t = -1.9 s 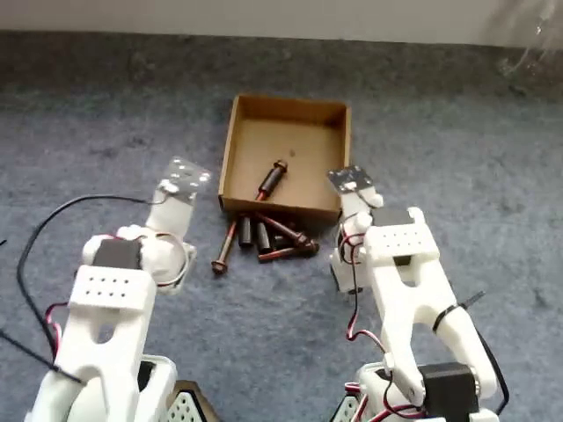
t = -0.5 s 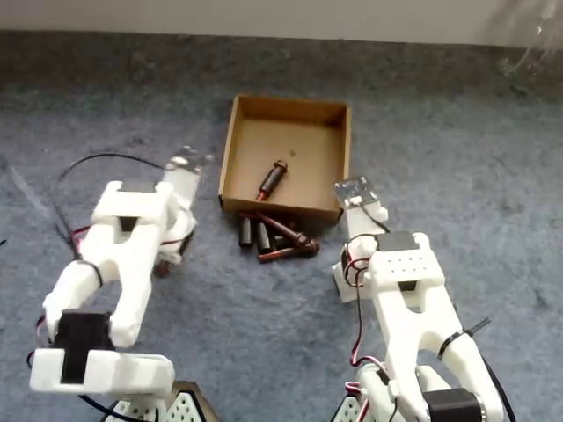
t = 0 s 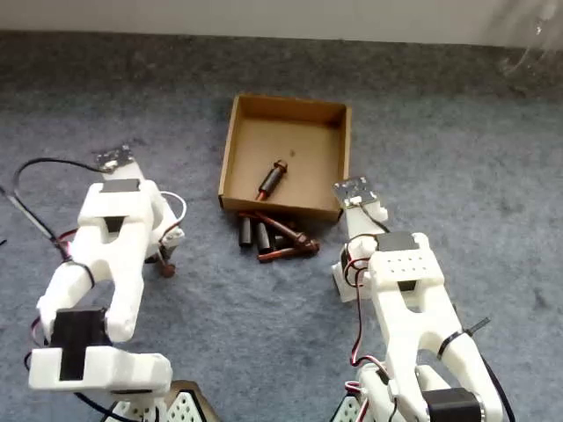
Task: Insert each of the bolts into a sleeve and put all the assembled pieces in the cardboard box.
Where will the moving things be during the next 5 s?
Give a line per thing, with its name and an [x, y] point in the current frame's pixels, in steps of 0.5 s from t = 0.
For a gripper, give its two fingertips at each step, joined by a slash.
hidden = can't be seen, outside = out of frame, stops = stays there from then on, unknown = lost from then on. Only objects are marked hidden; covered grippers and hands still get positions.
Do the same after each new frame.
copper bolt: [159, 253] [179, 252] [179, 252] [179, 252] [177, 257] [172, 269] hidden [181, 255] [187, 257] [188, 258] [182, 267]
left gripper: [153, 251]/[165, 248] [169, 249]/[192, 249] [121, 216]/[143, 241] [155, 231]/[165, 255] [176, 246]/[178, 266] [176, 265]/[175, 275] [199, 267]/[198, 277] [188, 244]/[197, 250] [188, 240]/[199, 245] [190, 241]/[201, 246] [185, 249]/[196, 254]

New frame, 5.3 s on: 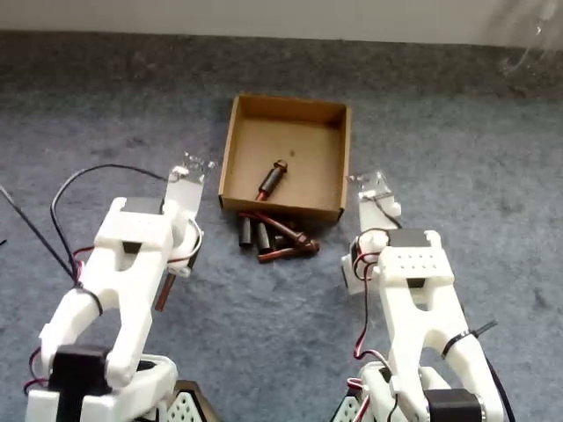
copper bolt: [171, 280] [172, 284] [173, 287] [173, 288] [173, 286] [175, 209] [154, 193] [191, 213] [204, 220] stops
black sleeve: hidden hidden hidden [343, 272] [341, 272] hidden [229, 262] [228, 265] [228, 263] stops
left gripper: [172, 262]/[184, 266] [172, 266]/[184, 271] [174, 269]/[185, 274] [175, 270]/[186, 274] [175, 268]/[186, 273] [168, 201]/[182, 204] [142, 188]/[161, 186] [180, 208]/[198, 206] [193, 214]/[212, 213] stops
right gripper: [350, 273]/[366, 270] [333, 273]/[351, 269] [326, 263]/[349, 258] [326, 268]/[350, 262] [332, 268]/[348, 264] [255, 244]/[267, 234] [216, 273]/[234, 255] [218, 277]/[233, 258] [219, 276]/[233, 255] [220, 274]/[235, 252] [221, 273]/[236, 251]

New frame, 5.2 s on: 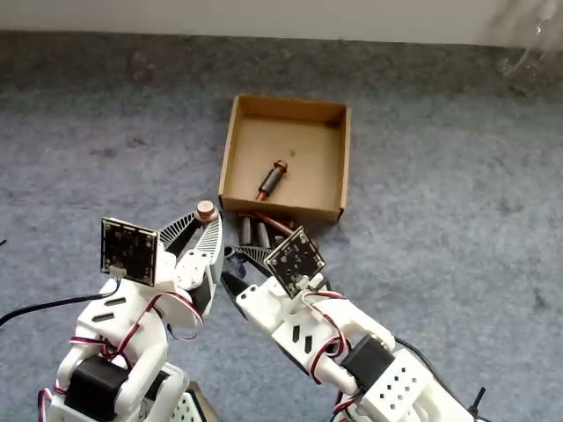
copper bolt: [208, 221] [210, 219] [212, 217] [216, 218] [221, 219] [222, 221] [227, 225] [240, 225] [260, 202] [280, 180] [297, 163]
black sleeve: [231, 259] [231, 262] [231, 264] [231, 265] [231, 265] [233, 264] [235, 258] [238, 239] hidden hidden hidden
left gripper: [198, 214]/[216, 214] [199, 212]/[218, 211] [200, 210]/[219, 209] [205, 210]/[223, 210] [210, 211]/[228, 213] [210, 213]/[229, 215] [216, 216]/[235, 219] [224, 219]/[242, 224] [216, 217]/[236, 222] [208, 215]/[229, 219] [202, 213]/[223, 216]
right gripper: [222, 273]/[237, 251] [222, 276]/[237, 254] [223, 279]/[237, 258] [224, 280]/[237, 258] [224, 280]/[237, 258] [225, 279]/[238, 257] [227, 272]/[242, 251] [234, 243]/[251, 226] [254, 216]/[270, 204] [273, 190]/[289, 182] [289, 169]/[306, 164]

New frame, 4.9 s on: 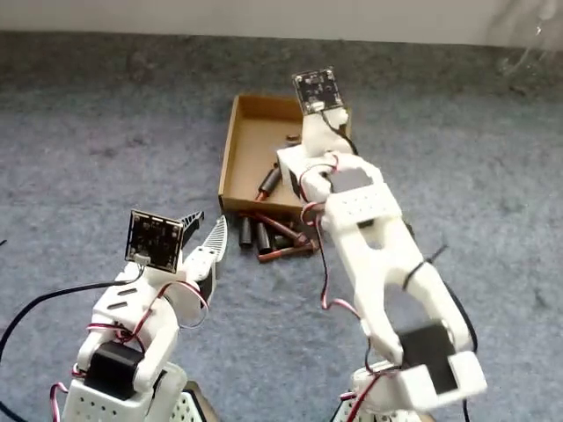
copper bolt: [296, 162] [301, 169] [305, 176] [310, 183] [310, 183] [310, 183] [310, 183] [310, 183] [310, 183] hidden [310, 183]
black sleeve: [245, 232] [245, 232] [245, 232] [245, 232] [245, 232] [245, 232] [245, 232] hidden hidden [174, 280] [174, 280]
left gripper: [202, 214]/[223, 216] [203, 212]/[223, 215] [203, 211]/[223, 215] [203, 210]/[223, 214] [202, 209]/[223, 215] [229, 228]/[251, 232] [238, 231]/[257, 236] [224, 236]/[240, 240] [170, 256]/[185, 261] [165, 277]/[181, 284] [165, 277]/[181, 284]
right gripper: [289, 169]/[304, 164] [291, 168]/[310, 164] [294, 168]/[316, 164] [297, 167]/[322, 164] [341, 234]/[362, 233] [349, 271]/[370, 270] [348, 280]/[369, 280] [348, 280]/[369, 280] [337, 274]/[359, 272] [289, 248]/[310, 242] [269, 242]/[289, 234]

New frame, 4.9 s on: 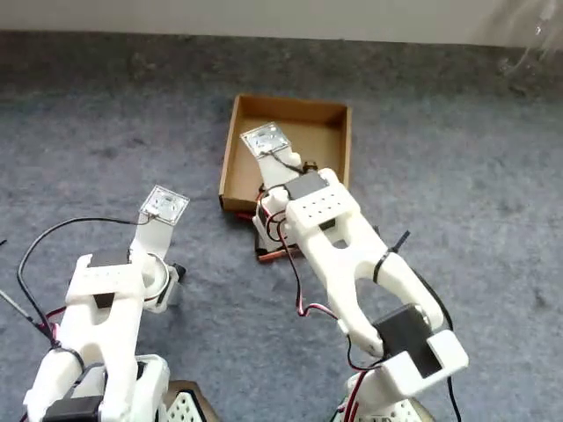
copper bolt: [289, 252] [290, 252] [290, 252] [290, 254] [290, 255] [318, 266] [346, 278] [347, 280] [346, 279] [305, 277] [225, 265]
left gripper: [165, 277]/[181, 284] [165, 277]/[181, 284] [165, 277]/[181, 284] [165, 277]/[181, 284] [165, 277]/[181, 284] [165, 278]/[182, 286] [165, 279]/[183, 288] [165, 288]/[188, 306] [160, 264]/[183, 278] [119, 239]/[145, 250] [101, 245]/[125, 253]
right gripper: [269, 242]/[289, 234] [270, 245]/[288, 236] [281, 241]/[298, 235] [285, 241]/[300, 241] [289, 241]/[303, 247] [309, 242]/[325, 245] [328, 243]/[347, 243] [339, 251]/[357, 251] [340, 264]/[353, 264] [298, 262]/[310, 261] [216, 253]/[228, 250]

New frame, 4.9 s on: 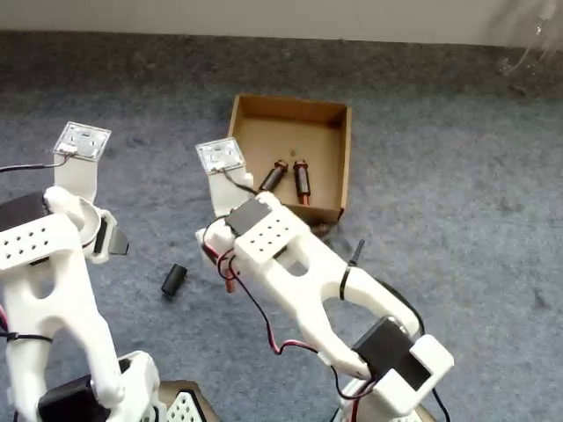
black sleeve: [174, 280] [174, 280] hidden hidden hidden hidden [174, 280] [192, 289] [224, 313] [230, 319] hidden
copper bolt: [228, 262] [212, 276] [212, 276] [212, 276] [207, 274] [181, 261] [155, 249] [176, 272] [176, 260] hidden hidden
left gripper: [101, 244]/[126, 252] [99, 249]/[123, 257] [136, 254]/[162, 262] [173, 259]/[200, 267] [198, 260]/[225, 268] [176, 246]/[196, 253] [155, 232]/[168, 238] [179, 255]/[190, 261] [177, 244]/[189, 249] [112, 261]/[123, 266] [73, 280]/[84, 284]
right gripper: [219, 250]/[231, 247] [202, 265]/[216, 261] [243, 271]/[259, 266] [284, 277]/[302, 271] [317, 281]/[336, 275] [317, 282]/[336, 276] [318, 282]/[337, 276] [318, 282]/[337, 276] [318, 282]/[337, 276] [258, 303]/[274, 288] [227, 322]/[234, 303]

